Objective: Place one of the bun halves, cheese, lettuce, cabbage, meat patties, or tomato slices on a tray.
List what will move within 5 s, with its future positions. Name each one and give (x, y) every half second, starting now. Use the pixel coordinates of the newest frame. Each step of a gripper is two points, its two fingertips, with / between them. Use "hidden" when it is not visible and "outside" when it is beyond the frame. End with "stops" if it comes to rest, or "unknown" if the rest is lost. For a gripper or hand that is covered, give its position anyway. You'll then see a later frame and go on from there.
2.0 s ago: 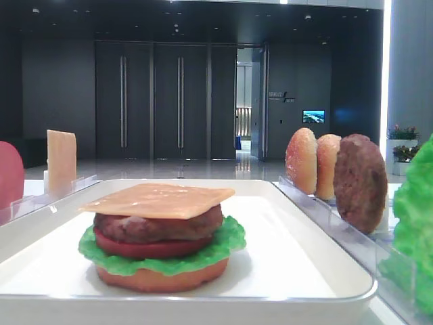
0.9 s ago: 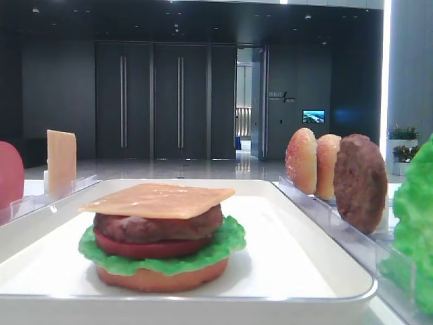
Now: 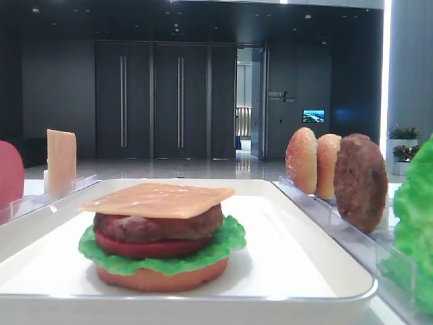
robot's right gripper: outside outside outside (412, 74)/outside (380, 86)/(410, 91) (365, 82)/(396, 89) (291, 79)/(321, 88) (278, 82)/(310, 89) (277, 102)/(310, 108) (271, 117)/(303, 123) (284, 127)/(316, 130)

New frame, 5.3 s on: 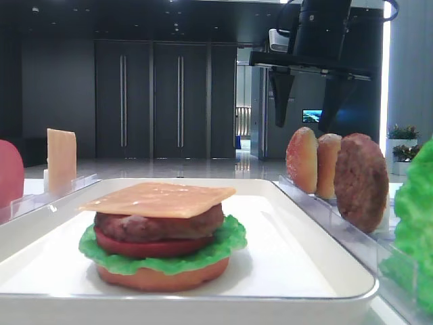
sesame bun half: (302, 161) (302, 161) (302, 161) (301, 160) (300, 159) (300, 159) (300, 159) (300, 157) (300, 137) (285, 101) (286, 69)
robot's right gripper: (284, 129)/(317, 132) (281, 131)/(313, 135) (276, 146)/(309, 151) (276, 144)/(307, 147) (290, 145)/(304, 146) (290, 145)/(303, 146) (290, 145)/(303, 146) (290, 144)/(303, 145) (290, 125)/(303, 126) (277, 82)/(290, 85) (269, 51)/(283, 56)

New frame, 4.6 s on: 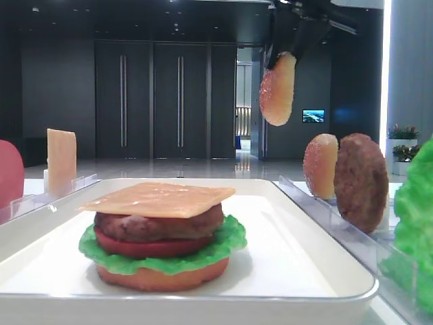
sesame bun half: (278, 89) (289, 62) (300, 34) (215, 21) (169, 44) (152, 95) (136, 118) (131, 112) (122, 146) (129, 146) (133, 148)
robot's right gripper: (269, 70)/(282, 74) (278, 42)/(293, 48) outside outside outside/(185, 8) (150, 71)/(169, 95) (138, 75)/(155, 98) (134, 72)/(150, 95) (125, 104)/(141, 127) (134, 105)/(150, 127) (137, 109)/(153, 130)

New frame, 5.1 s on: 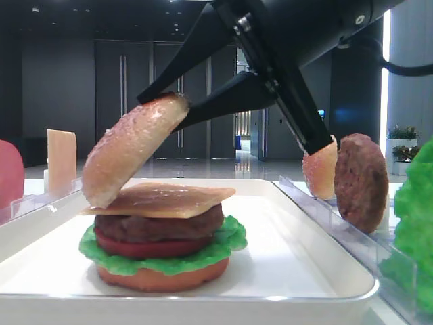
sesame bun half: (134, 150) (144, 162) (161, 179) (162, 183) stops
robot's right gripper: (138, 110)/(154, 131) (145, 119)/(174, 152) (157, 133)/(209, 179) (205, 72)/(254, 117) (298, 13)/(340, 50) outside outside stops

